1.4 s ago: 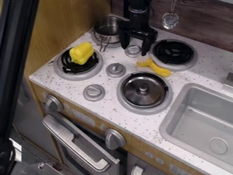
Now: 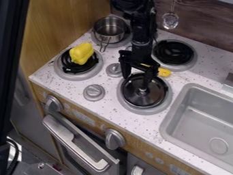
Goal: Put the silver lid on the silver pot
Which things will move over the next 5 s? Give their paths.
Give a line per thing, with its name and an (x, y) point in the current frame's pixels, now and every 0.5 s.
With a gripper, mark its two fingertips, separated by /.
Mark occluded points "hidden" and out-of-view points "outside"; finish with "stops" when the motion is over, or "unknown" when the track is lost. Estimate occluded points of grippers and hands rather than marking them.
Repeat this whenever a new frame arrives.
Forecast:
silver lid: (143, 90) (143, 92) (142, 92) (142, 92) (142, 92) (142, 92) (142, 89) (133, 62) (119, 40) (110, 33) (110, 28)
black robot gripper: (126, 79)/(145, 86) (128, 83)/(148, 91) (132, 84)/(148, 92) (131, 91)/(150, 98) (134, 92)/(149, 97) (138, 90)/(147, 94) (139, 86)/(148, 90) (130, 58)/(138, 62) (116, 38)/(123, 40) (107, 30)/(114, 33) (107, 26)/(114, 28)

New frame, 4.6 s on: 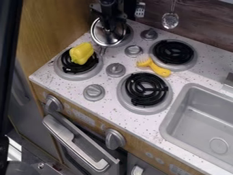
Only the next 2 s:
silver lid: (108, 31) (110, 28) (110, 26) (111, 25) (111, 24)
black robot gripper: (106, 29)/(112, 31) (106, 26)/(114, 28) (102, 26)/(113, 29) (97, 26)/(112, 29) (95, 26)/(111, 29)

